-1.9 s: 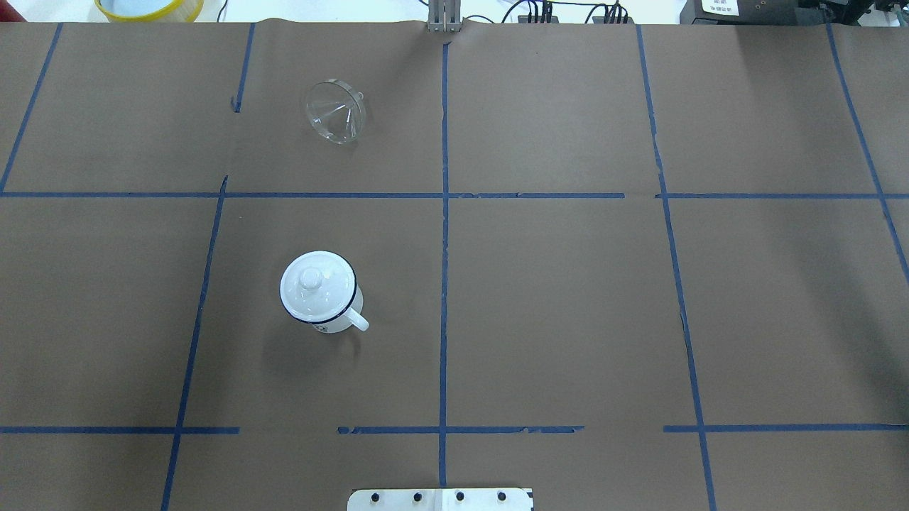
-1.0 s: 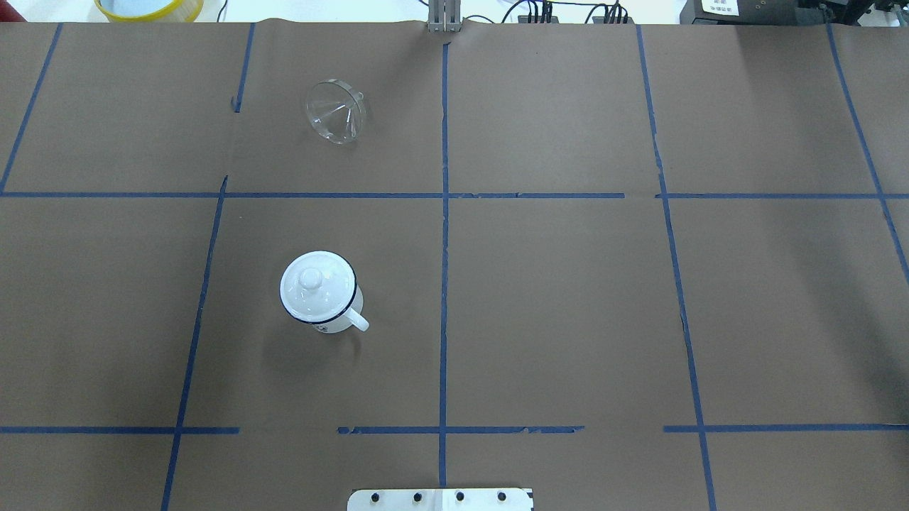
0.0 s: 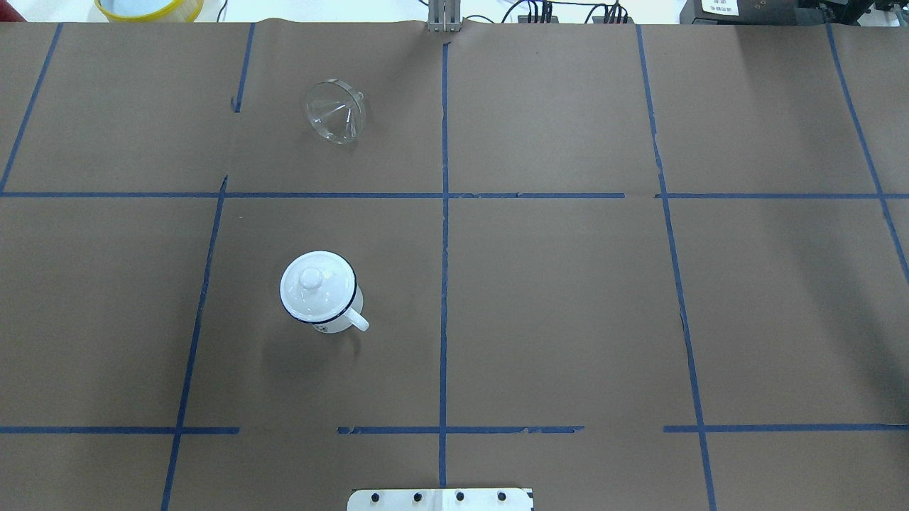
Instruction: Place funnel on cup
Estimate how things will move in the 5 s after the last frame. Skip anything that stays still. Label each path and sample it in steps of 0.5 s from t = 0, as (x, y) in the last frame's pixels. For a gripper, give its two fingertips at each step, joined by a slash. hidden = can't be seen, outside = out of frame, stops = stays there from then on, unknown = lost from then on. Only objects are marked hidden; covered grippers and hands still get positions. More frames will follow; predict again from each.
white round lid: (317, 285) (317, 285) (317, 285) (317, 285) (317, 285) (317, 285) (315, 283) (308, 274) (301, 264) (237, 245) (179, 272)
robot's left gripper: outside (75, 169)/(125, 178) (189, 209)/(246, 208) (256, 251)/(317, 246) (279, 275)/(330, 270) (286, 274)/(335, 270) (288, 277)/(337, 273) (296, 278)/(331, 275) (302, 274)/(325, 272) (224, 230)/(250, 233) (157, 257)/(181, 262)

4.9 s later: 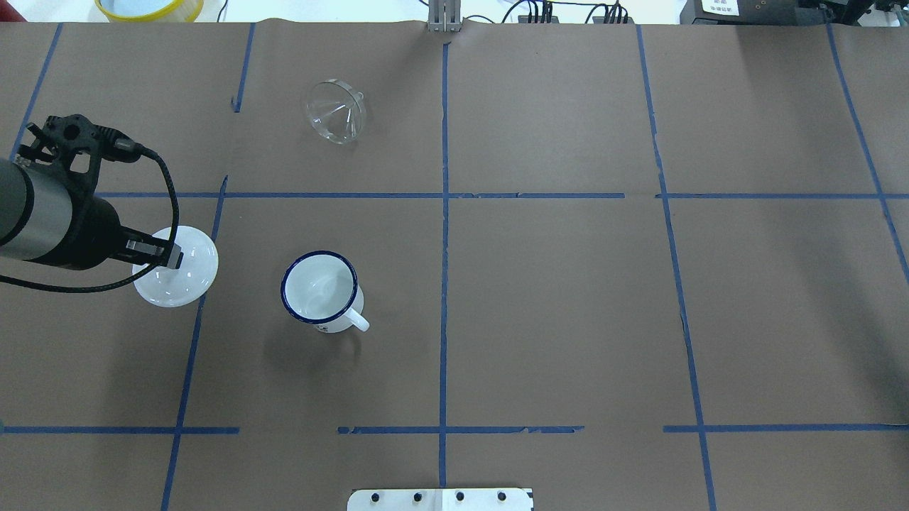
white round lid: (175, 265) (210, 317) (222, 340) stops
robot's left gripper: (158, 253)/(182, 259) (194, 308)/(215, 312) (210, 334)/(230, 337) (211, 336)/(231, 339) (211, 335)/(230, 339) (201, 326)/(239, 332) (205, 247)/(259, 237) (273, 177)/(313, 136) (320, 130)/(336, 81) (334, 115)/(340, 66) (335, 108)/(339, 68)

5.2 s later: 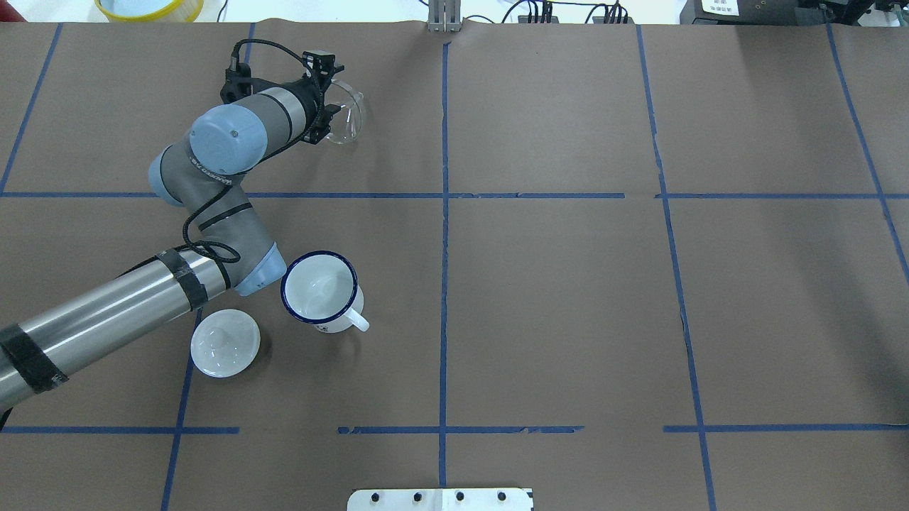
clear glass funnel: (335, 112) (342, 111) (354, 90) (370, 60) (358, 94) (310, 166) (310, 215) (310, 259) (315, 275) (317, 284) (317, 285)
robot's left gripper: (337, 105)/(340, 68) (341, 88)/(342, 79) (344, 56)/(344, 54) (369, 22)/(369, 20) (373, 46)/(374, 44) (340, 137)/(342, 135) (327, 219)/(329, 218) (345, 245)/(347, 244) (354, 261)/(356, 260) (354, 270)/(356, 270) (349, 273)/(364, 269)

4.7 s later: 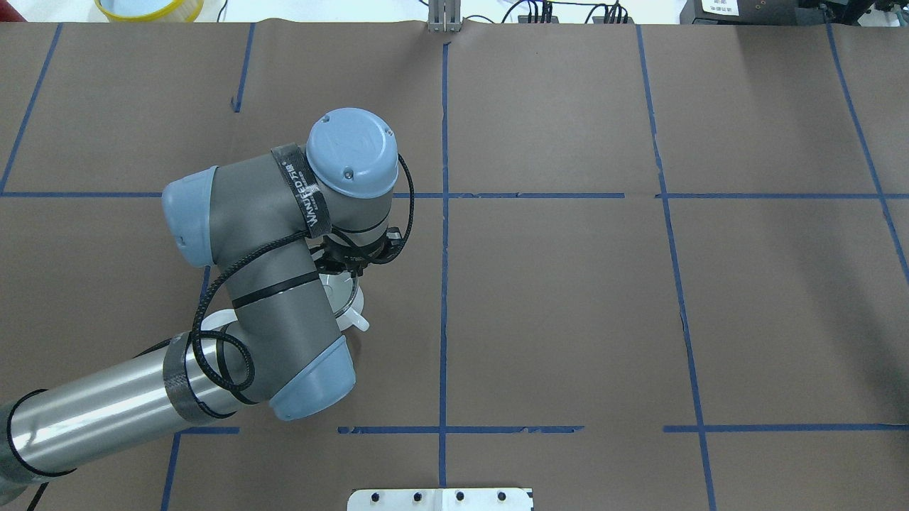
robot's left gripper: (355, 271)/(357, 270) (339, 275)/(371, 267) (272, 241)/(334, 236) (112, 161)/(171, 177) outside outside outside outside outside outside outside

